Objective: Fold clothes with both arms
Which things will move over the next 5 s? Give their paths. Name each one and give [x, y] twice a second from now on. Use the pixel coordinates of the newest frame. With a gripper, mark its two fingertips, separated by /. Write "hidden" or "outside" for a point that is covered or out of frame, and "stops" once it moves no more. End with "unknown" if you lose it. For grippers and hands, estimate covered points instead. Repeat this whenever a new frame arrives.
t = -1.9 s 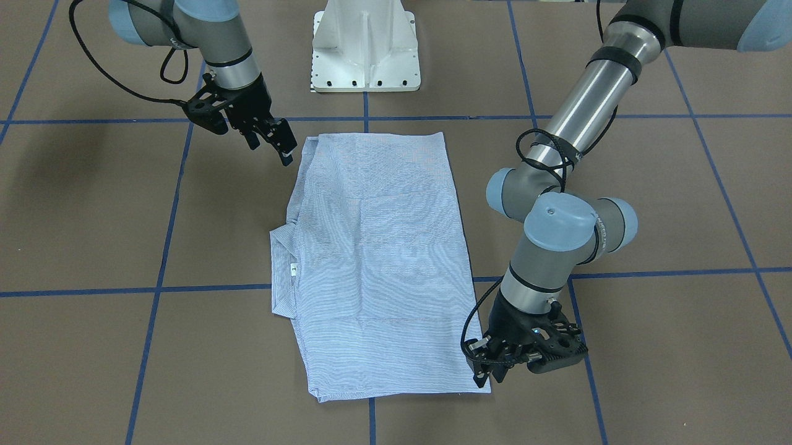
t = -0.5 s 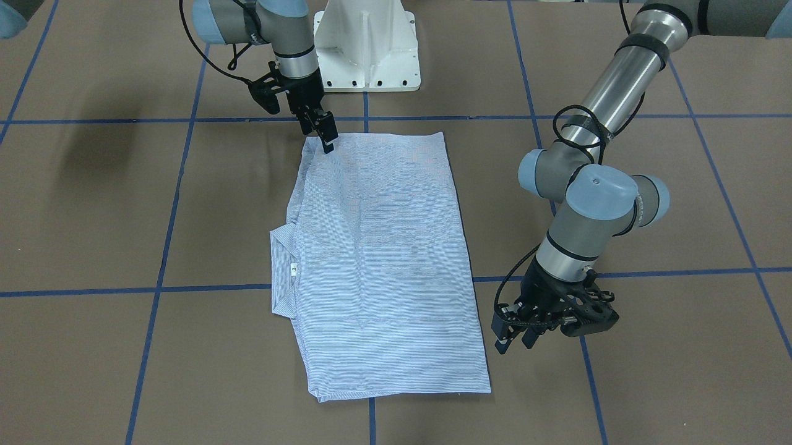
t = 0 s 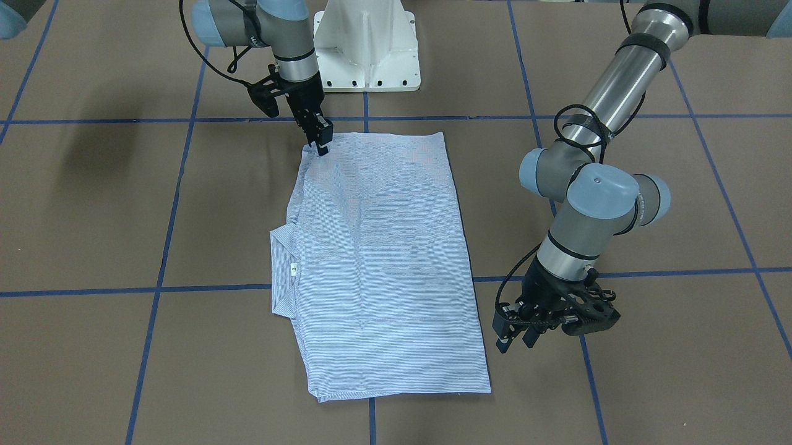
light blue striped shirt: [379, 268] [379, 268] [377, 263] [375, 257] [374, 253] [374, 253] [374, 253] [373, 251] [373, 247] [373, 242] [374, 253]
robot's left gripper: [526, 345]/[501, 350] [524, 342]/[499, 346] [507, 271]/[486, 274] [481, 177]/[465, 179] [442, 129]/[428, 133] [438, 124]/[424, 129] [439, 127]/[426, 132] [435, 129]/[428, 132] [430, 128]/[430, 128] [434, 101]/[433, 101] [445, 158]/[445, 158]
robot's right gripper: [325, 156]/[312, 145] [319, 151]/[319, 150] [316, 143]/[316, 143] [315, 134]/[315, 133] [313, 132]/[312, 132] [313, 132]/[312, 131] [313, 132]/[312, 131] [313, 132]/[312, 131] [313, 130]/[313, 129] [306, 114]/[305, 113] [291, 149]/[291, 148]

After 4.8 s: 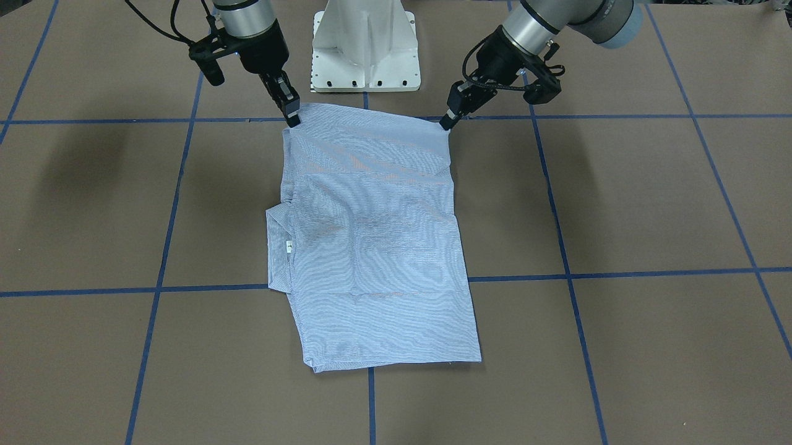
light blue striped shirt: [374, 240] [375, 271] [376, 291] [378, 304] [378, 314] stops
robot's left gripper: [443, 128]/[443, 128] [457, 199]/[457, 199] [464, 264]/[464, 264] [462, 314]/[462, 314] [465, 356]/[465, 356] [494, 376]/[477, 387] [521, 363]/[499, 372] [584, 332]/[557, 332] [670, 292]/[640, 284] [785, 266]/[749, 254] outside
robot's right gripper: [295, 126]/[295, 126] [289, 186]/[288, 185] [304, 258]/[303, 257] [308, 307]/[307, 306] [298, 337]/[297, 335] [295, 385]/[265, 353] [281, 386]/[242, 353] [207, 377]/[163, 353] [75, 364]/[24, 349] outside outside

